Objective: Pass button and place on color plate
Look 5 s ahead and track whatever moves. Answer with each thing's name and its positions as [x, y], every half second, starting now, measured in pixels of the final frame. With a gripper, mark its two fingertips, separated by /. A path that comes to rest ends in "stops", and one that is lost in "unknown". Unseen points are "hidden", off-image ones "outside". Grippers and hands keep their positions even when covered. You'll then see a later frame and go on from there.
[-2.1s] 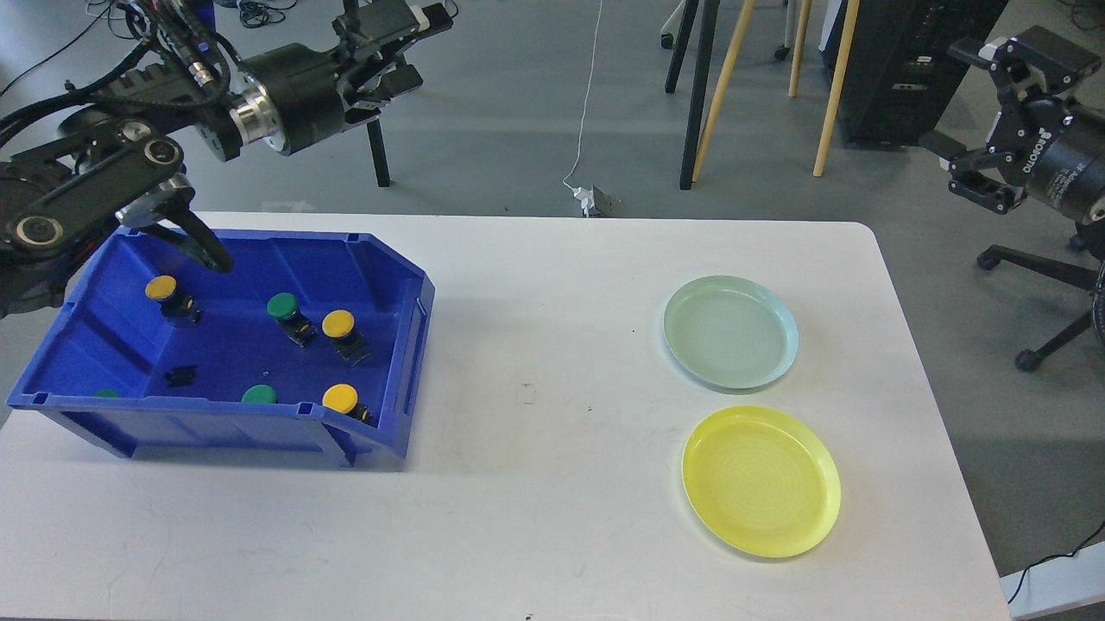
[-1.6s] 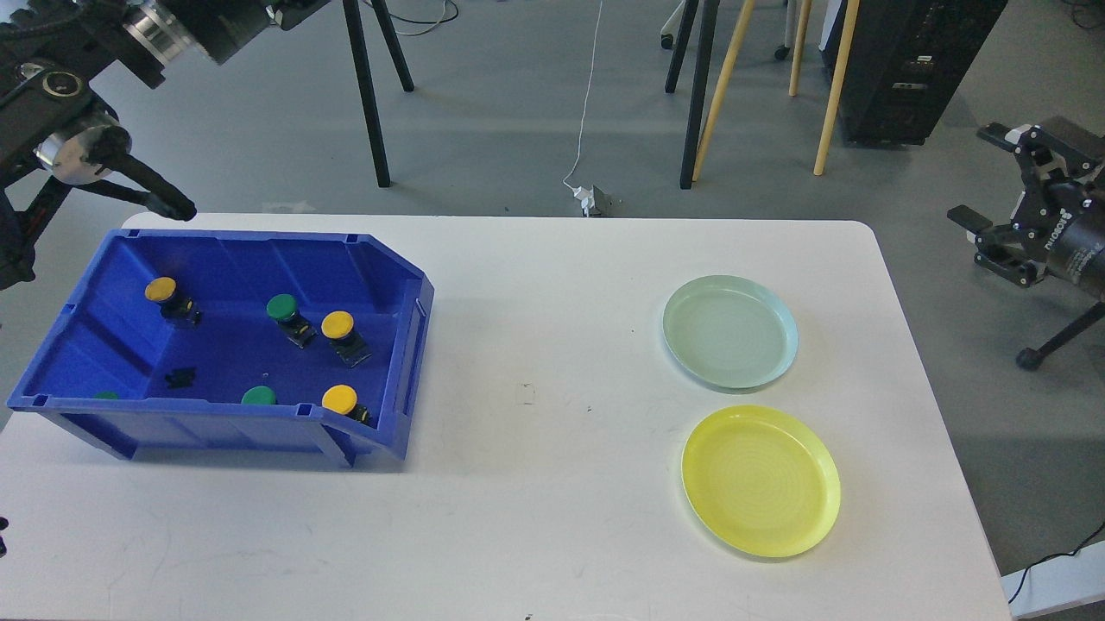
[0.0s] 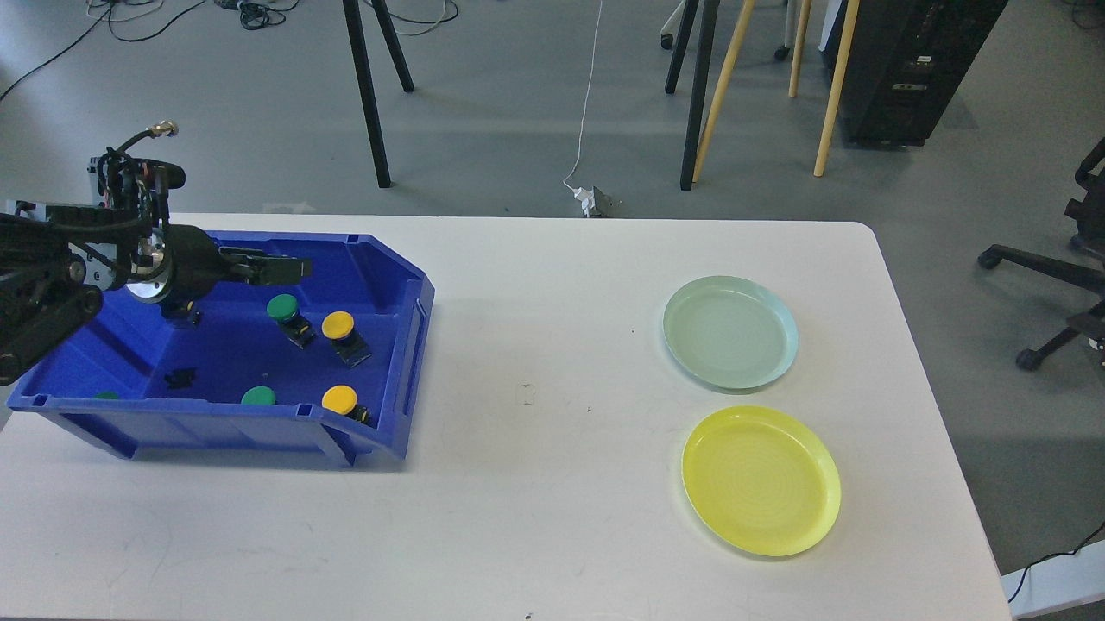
green push button: [292, 319] [292, 319] [292, 319] [293, 319] [294, 318] [251, 314] [197, 312] [202, 304] [202, 282] [216, 103] [360, 51]
robot's left gripper: [297, 270]/[238, 262] [315, 295]/[255, 288] [301, 302]/[240, 298] [299, 316]/[250, 313] [288, 317]/[267, 316] [261, 306]/[246, 305] [169, 310]/[152, 310] [201, 314]/[186, 313] [202, 295]/[187, 293] [173, 84]/[161, 87] [375, 39]/[365, 42]
robot's right gripper: [1091, 248]/[1075, 316] [1080, 258]/[1066, 325] [1075, 264]/[1062, 331] [1062, 269]/[1051, 335] [1061, 270]/[1050, 336] [1049, 273]/[1038, 338] [1011, 274]/[1000, 337] [992, 284]/[985, 346] [979, 284]/[971, 345] [928, 179]/[907, 246] [791, 95]/[762, 168]

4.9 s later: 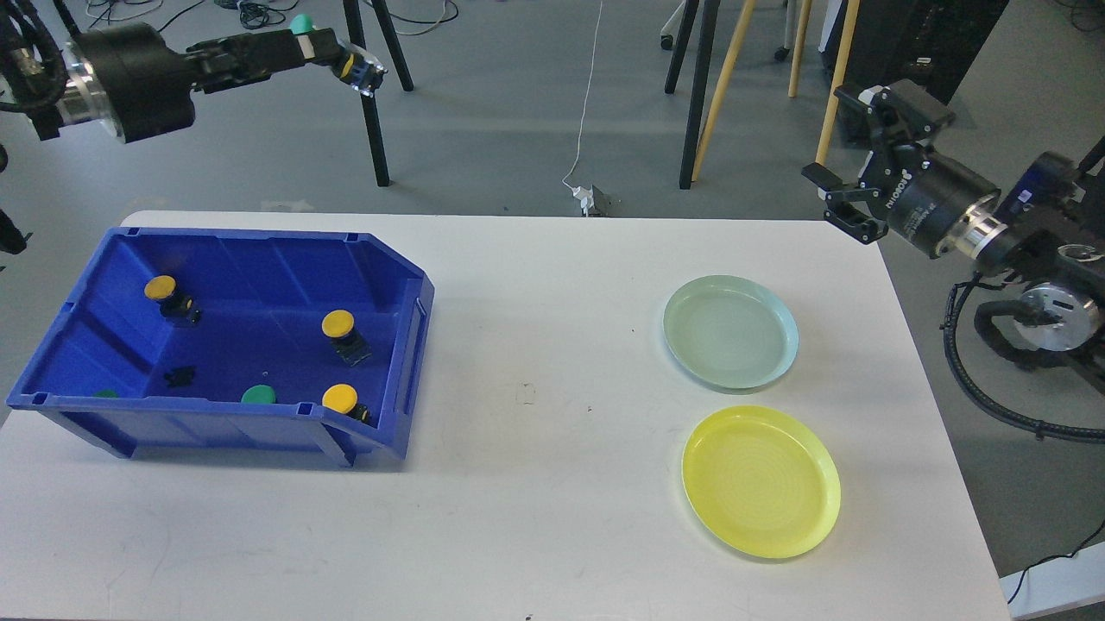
green push button: [337, 55] [466, 35] [468, 26] [506, 33] [528, 40] [530, 41] [566, 62] [682, 130] [755, 296] [729, 317] [720, 297]
robot's left gripper: [334, 48]/[324, 51] [452, 31]/[442, 35] [459, 25]/[449, 28] [520, 36]/[511, 39] [516, 39]/[506, 41] [518, 42]/[508, 44] [520, 23]/[479, 38] [434, 34]/[395, 49] outside outside/[375, 4] [323, 171]/[277, 173]
robot's right gripper: [829, 92]/[800, 166] [618, 87]/[590, 164] [587, 27]/[543, 115] [562, 9]/[519, 99] [558, 14]/[527, 79] [538, 33]/[528, 55] [533, 32]/[524, 53] [692, 109]/[683, 128] [766, 278]/[763, 301] [758, 283]/[753, 332] [775, 251]/[768, 303]

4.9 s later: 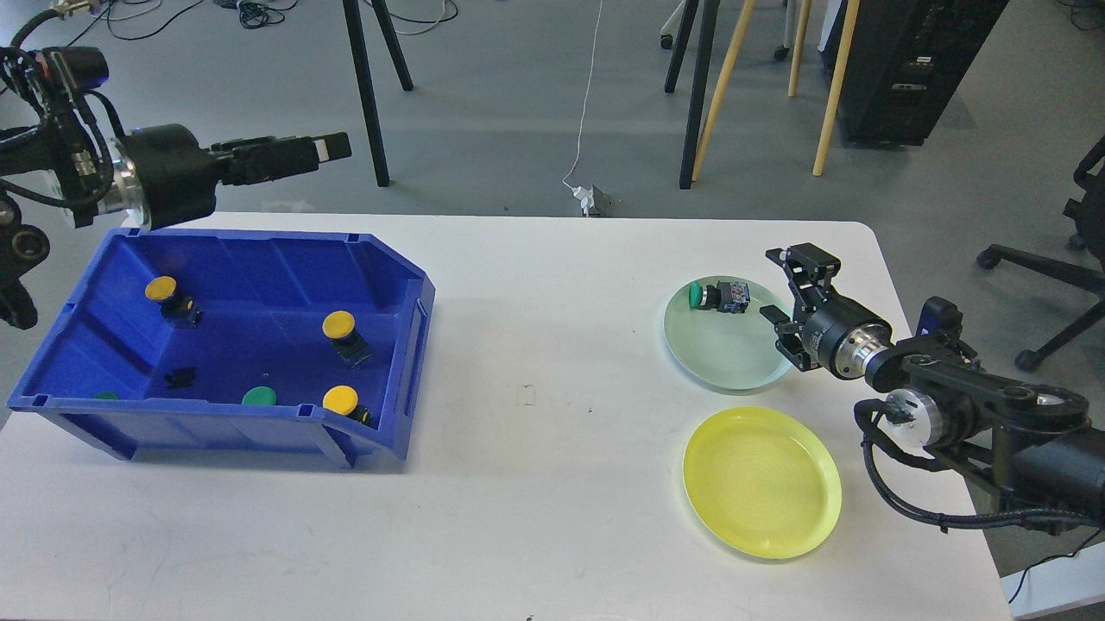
yellow push button: [345, 336] [345, 336] [345, 336] [347, 336] [347, 336] [310, 325] [278, 292] [341, 150] [510, 87] [522, 92] [532, 97]
robot's left gripper: [339, 148]/[294, 153] [300, 312]/[247, 289] [346, 333]/[295, 308] [355, 336]/[311, 314] [341, 332]/[316, 320] [334, 328]/[317, 319] [265, 287]/[247, 279] [315, 143]/[298, 142] [484, 78]/[469, 80] [500, 85]/[485, 88] [514, 84]/[500, 86]
robot's right gripper: [768, 257]/[761, 309] [799, 232]/[792, 285] [801, 230]/[794, 283] [802, 230]/[794, 283] [802, 230]/[794, 284] [803, 232]/[796, 285] [793, 223]/[786, 277] [721, 145]/[703, 206] [605, 95]/[577, 163] [568, 75]/[535, 145] [536, 76]/[514, 127]

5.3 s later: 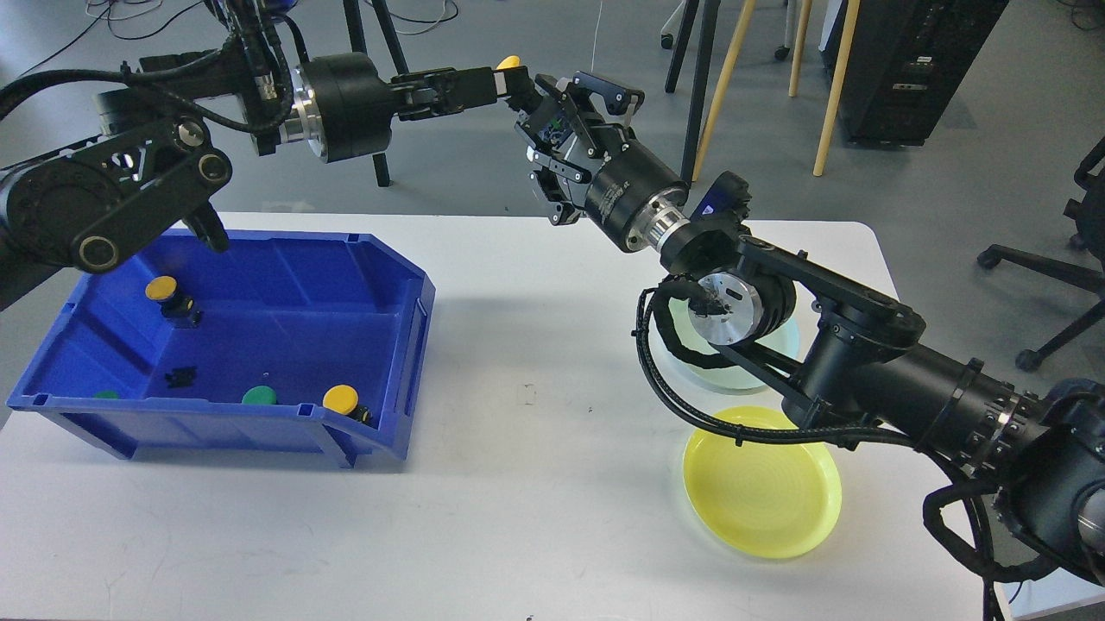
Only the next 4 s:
yellow push button: [537, 100] [537, 106] [589, 112] [688, 219] [745, 348] [764, 411] [770, 451] stops
yellow plate: [761, 481] [761, 481] [761, 481] [761, 481] [771, 487] [790, 499] stops
robot's left gripper: [514, 85]/[498, 88] [512, 89]/[466, 97] [492, 86]/[447, 96] [467, 63]/[421, 76] [458, 21]/[410, 36] [481, 8]/[432, 24] outside/[430, 13] stops
robot's right gripper: [535, 83]/[519, 119] [530, 86]/[521, 107] [575, 67]/[565, 87] [689, 189]/[682, 207] [755, 369]/[751, 386] [799, 444]/[798, 475] [775, 419]/[772, 464] [802, 374]/[795, 438] [930, 143]/[896, 212]

